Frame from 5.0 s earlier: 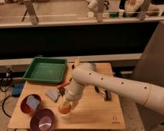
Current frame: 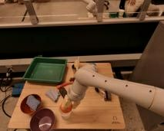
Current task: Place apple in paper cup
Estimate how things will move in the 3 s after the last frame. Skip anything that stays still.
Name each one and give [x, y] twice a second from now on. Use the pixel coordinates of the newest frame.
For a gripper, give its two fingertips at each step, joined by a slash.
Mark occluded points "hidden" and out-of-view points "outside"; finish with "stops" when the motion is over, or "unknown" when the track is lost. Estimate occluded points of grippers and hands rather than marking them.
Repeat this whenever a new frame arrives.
red-yellow apple: [66, 107] [66, 107] [67, 107] [67, 107] [66, 107] [64, 110] [65, 110]
robot's right gripper: [70, 108]/[66, 108] [70, 108]/[67, 109] [70, 108]/[67, 109] [72, 108]/[66, 109] [77, 108]/[60, 109] [78, 107]/[59, 109] [78, 107]/[59, 109]

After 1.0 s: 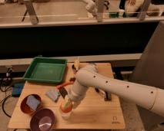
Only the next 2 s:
red-yellow apple: [67, 107] [67, 107] [66, 107] [64, 110] [65, 110]
robot's right gripper: [70, 108]/[67, 109] [72, 108]/[66, 109] [77, 108]/[60, 109] [78, 107]/[59, 109] [78, 107]/[59, 109]

